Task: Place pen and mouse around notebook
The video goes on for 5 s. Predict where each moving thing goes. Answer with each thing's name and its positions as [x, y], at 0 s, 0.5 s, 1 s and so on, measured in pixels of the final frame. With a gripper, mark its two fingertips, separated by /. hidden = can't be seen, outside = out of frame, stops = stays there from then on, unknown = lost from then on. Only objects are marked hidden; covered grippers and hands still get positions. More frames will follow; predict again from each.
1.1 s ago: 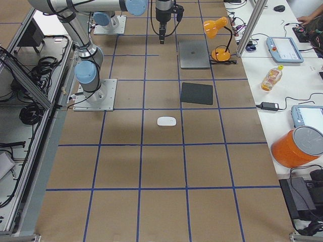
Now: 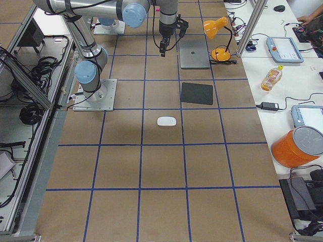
right gripper: [163, 56]/[163, 52] [163, 84]/[164, 80] [164, 105]/[165, 100] [165, 114]/[165, 109] [165, 122]/[166, 116] [167, 125]/[167, 118] [168, 128]/[168, 120] [168, 128]/[168, 120] [167, 128]/[168, 120] [167, 127]/[168, 120] [168, 125]/[168, 118]

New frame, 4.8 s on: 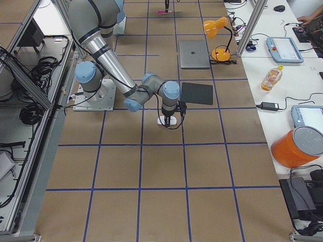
white computer mouse: [167, 120] [169, 118] [181, 108] [199, 94] [203, 90] [201, 90] [200, 89] stops
pink pen: [164, 12] [164, 15] hidden hidden hidden hidden hidden hidden [165, 57] stops
right gripper: [168, 127]/[168, 119] [169, 123]/[169, 116] [181, 113]/[181, 106] [199, 99]/[199, 93] [203, 94]/[203, 88] [202, 94]/[202, 88] [201, 92]/[201, 86] [199, 88]/[199, 82] [197, 83]/[197, 78] [182, 66]/[183, 62] [169, 51]/[169, 47]
left gripper: [167, 13]/[167, 11] [169, 16]/[167, 14] [167, 27]/[167, 25] [164, 42]/[165, 43] [162, 43]/[167, 45] [161, 38]/[170, 42] [162, 31]/[172, 36] [165, 19]/[170, 19] [168, 7]/[168, 4] outside outside

